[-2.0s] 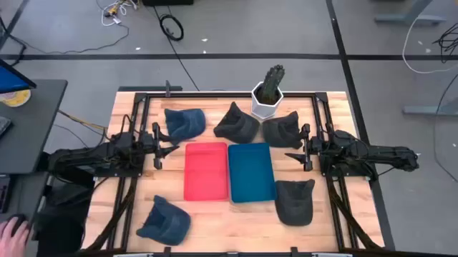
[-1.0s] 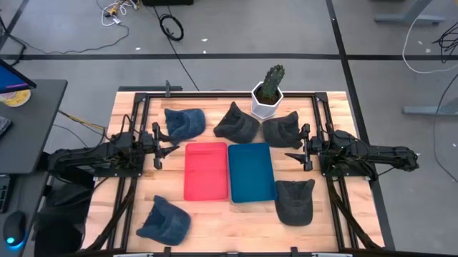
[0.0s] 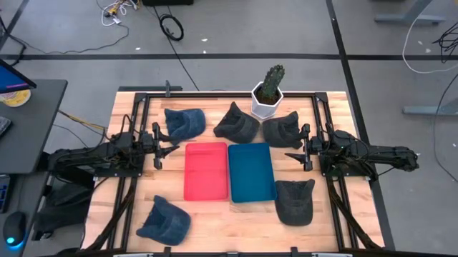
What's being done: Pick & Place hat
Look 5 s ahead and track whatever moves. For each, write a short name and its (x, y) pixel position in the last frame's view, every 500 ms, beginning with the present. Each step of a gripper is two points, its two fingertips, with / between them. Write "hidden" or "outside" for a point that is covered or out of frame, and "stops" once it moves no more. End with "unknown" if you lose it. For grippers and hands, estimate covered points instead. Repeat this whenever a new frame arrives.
robot's right gripper: (285, 153)/(284, 140) (285, 153)/(284, 140) (285, 153)/(284, 140) (285, 153)/(284, 140) (285, 153)/(284, 140) (285, 153)/(284, 140) (285, 153)/(284, 140) (285, 153)/(284, 140) (285, 153)/(285, 138) (319, 140)/(316, 123) (418, 125)/(417, 105)

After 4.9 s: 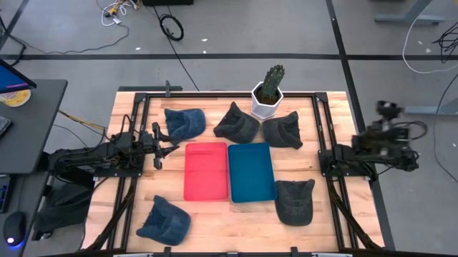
robot's right gripper: (400, 128)/(401, 109) outside (455, 42)/(455, 17) (377, 58)/(375, 41) (327, 111)/(326, 96) (303, 152)/(303, 138) (303, 175)/(303, 160) (297, 190)/(297, 176) (290, 199)/(289, 187) (297, 202)/(296, 190) (298, 207)/(297, 196)

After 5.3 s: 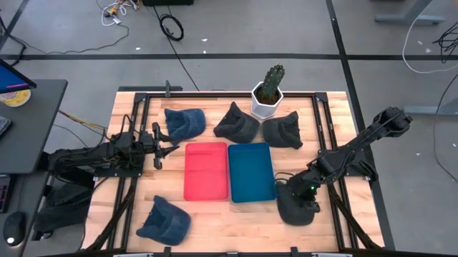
dark gray baseball cap: (296, 202) (302, 205) (283, 183) (259, 176) (252, 175) stops
robot's right gripper: (301, 207)/(300, 205) (307, 208)/(307, 208) (289, 187)/(289, 187) (264, 177)/(264, 177) (257, 178)/(257, 178) (255, 177)/(255, 174) (264, 173)/(264, 167) (271, 148)/(273, 142) (279, 129)/(284, 125) stops

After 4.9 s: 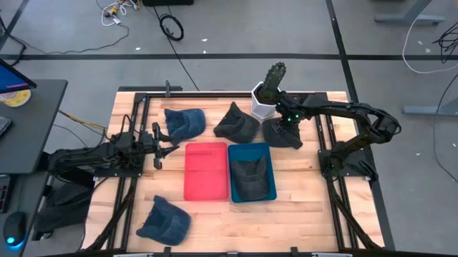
dark gray baseball cap: (282, 131) (283, 131) (287, 129) (291, 121) (280, 122) (265, 141) (256, 162) (252, 176) stops
robot's right gripper: (278, 128)/(285, 125) (279, 129)/(283, 126) (284, 128)/(284, 128) (289, 121)/(289, 121) (282, 125)/(282, 124) (270, 141)/(270, 141) (262, 164)/(262, 164) (257, 175)/(257, 175) (256, 180)/(256, 179) (258, 182)/(255, 176) (250, 163)/(249, 153)

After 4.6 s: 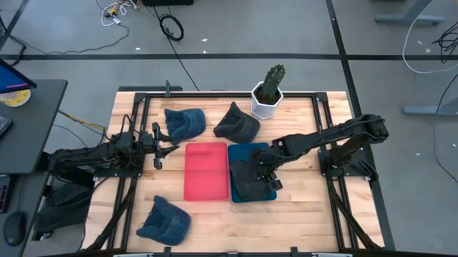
robot's right gripper: (258, 181)/(254, 173) (248, 159)/(248, 149) (246, 139)/(247, 129) (246, 130)/(247, 121) (247, 122)/(248, 113) (247, 119)/(249, 109) (246, 112)/(248, 102) (241, 116)/(240, 107) (242, 124)/(239, 116) (241, 129)/(238, 121) (240, 124)/(240, 124)

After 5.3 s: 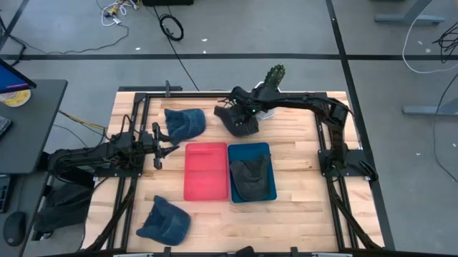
dark gray baseball cap: (237, 118) (236, 110) (244, 131) (248, 144) (252, 156) (252, 162) stops
robot's right gripper: (240, 119)/(240, 119) (240, 112)/(240, 111) (245, 132)/(245, 132) (251, 148)/(251, 148) (253, 159)/(253, 159) (252, 163)/(252, 163) (251, 168)/(251, 168) (250, 167)/(250, 167) (249, 166)/(250, 165) (244, 169)/(246, 160) (245, 169)/(247, 160)

